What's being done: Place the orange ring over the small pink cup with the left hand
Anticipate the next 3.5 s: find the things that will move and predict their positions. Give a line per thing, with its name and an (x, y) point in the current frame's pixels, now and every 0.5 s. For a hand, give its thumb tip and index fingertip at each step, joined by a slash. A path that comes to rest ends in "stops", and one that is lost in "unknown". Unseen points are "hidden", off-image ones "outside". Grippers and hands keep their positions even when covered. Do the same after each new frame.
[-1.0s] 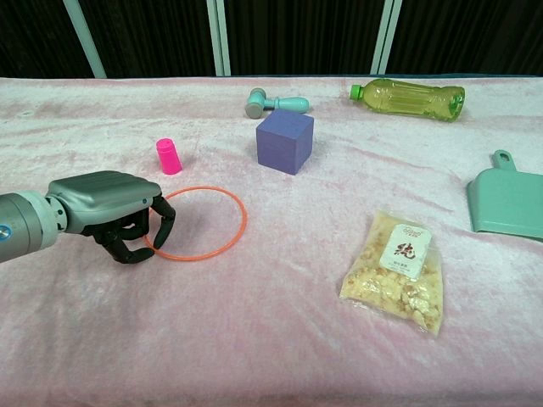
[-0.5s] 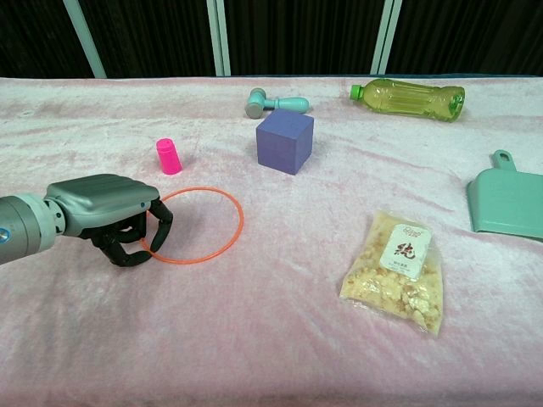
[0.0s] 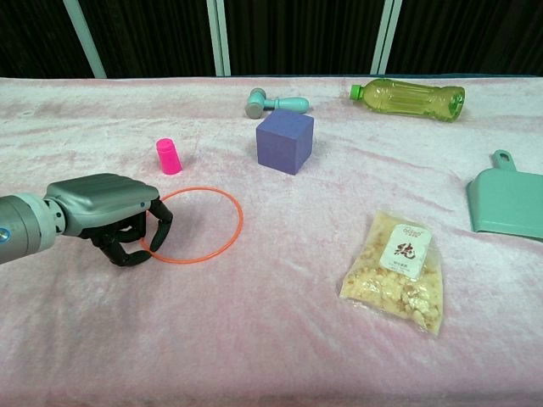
orange ring: (191, 225) (194, 220) (211, 192) (211, 137) (179, 110) (173, 138) (177, 159) (179, 168)
robot hand: (149, 254)/(154, 249) (153, 248)/(157, 242) (164, 208)/(168, 202) (163, 156)/(166, 150) (142, 128)/(144, 122) (139, 153)/(142, 148) (140, 183)/(155, 160) (132, 178)/(152, 147)

